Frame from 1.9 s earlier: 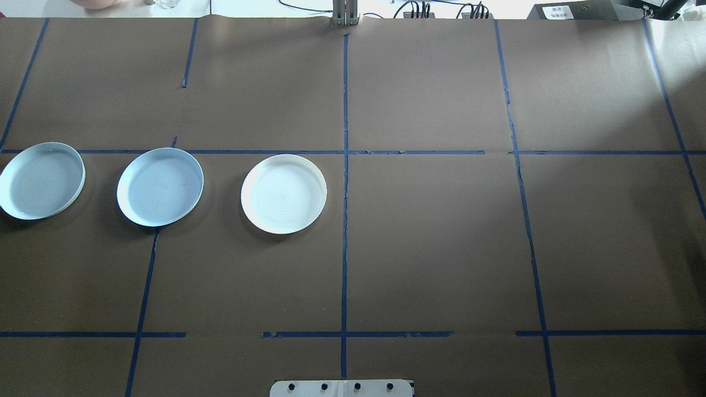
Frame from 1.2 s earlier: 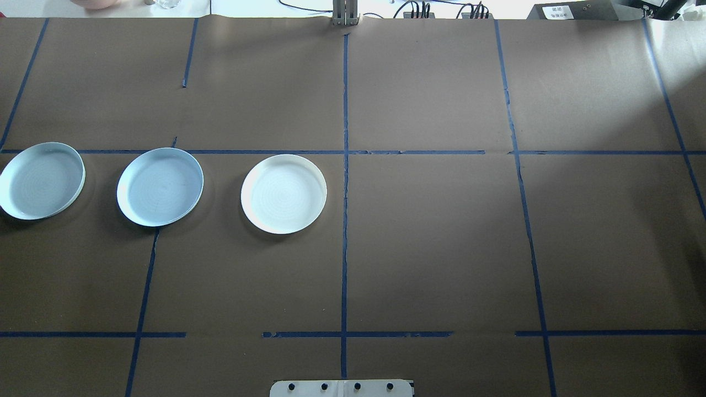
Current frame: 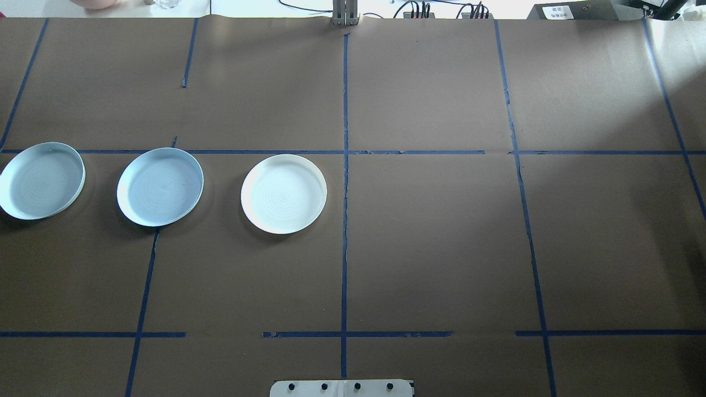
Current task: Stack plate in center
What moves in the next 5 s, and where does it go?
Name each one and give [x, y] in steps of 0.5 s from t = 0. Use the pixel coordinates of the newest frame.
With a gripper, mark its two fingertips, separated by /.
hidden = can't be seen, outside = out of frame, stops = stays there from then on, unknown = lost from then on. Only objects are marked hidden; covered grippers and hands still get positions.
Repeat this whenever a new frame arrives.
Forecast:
pale blue plate: [41, 181] [41, 181] [41, 181] [41, 181] [41, 181] [43, 181] [50, 179] [63, 167] [87, 159] [134, 170] [151, 178]
robot gripper: outside [7, 175]/[0, 183] [9, 179]/[0, 186] [14, 175]/[0, 183] [16, 176]/[0, 184] [15, 177]/[4, 182] [15, 174]/[11, 178] [29, 161]/[24, 164] [54, 152]/[50, 157] [99, 166]/[95, 170] [115, 172]/[111, 177]

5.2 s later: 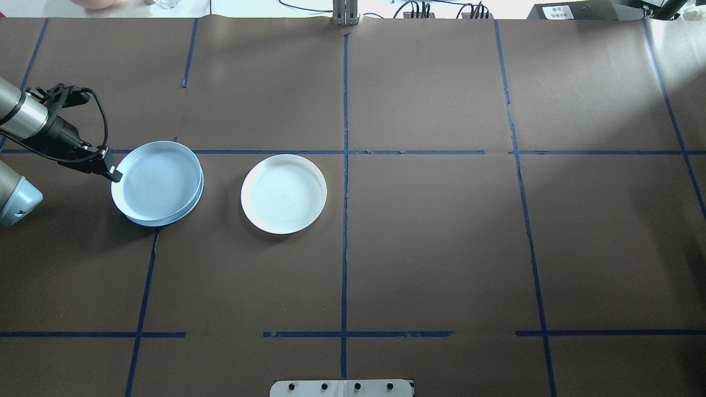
robot gripper: [121, 175]/[117, 180] [122, 176]/[118, 181] [128, 174]/[109, 179] [147, 165]/[114, 173] [203, 174]/[169, 184] [245, 189]/[211, 201] [252, 188]/[219, 199] [255, 186]/[226, 197] [254, 186]/[235, 195] [250, 188]/[245, 193] [247, 186]/[244, 190]

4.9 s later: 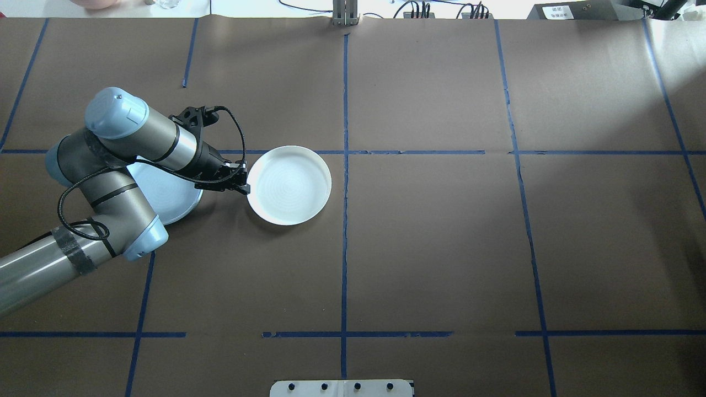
white plate: [289, 185] [270, 155] [211, 149] [162, 167] [154, 176] [151, 178] [151, 175] [156, 181] stops
robot gripper: [249, 189]/[246, 193] [229, 159]/[226, 163] [169, 147]/[166, 151] [120, 161]/[116, 165] [112, 169]/[109, 174] [110, 169]/[106, 175] [109, 166]/[106, 172] [111, 165]/[107, 170] [114, 163]/[93, 168] outside outside

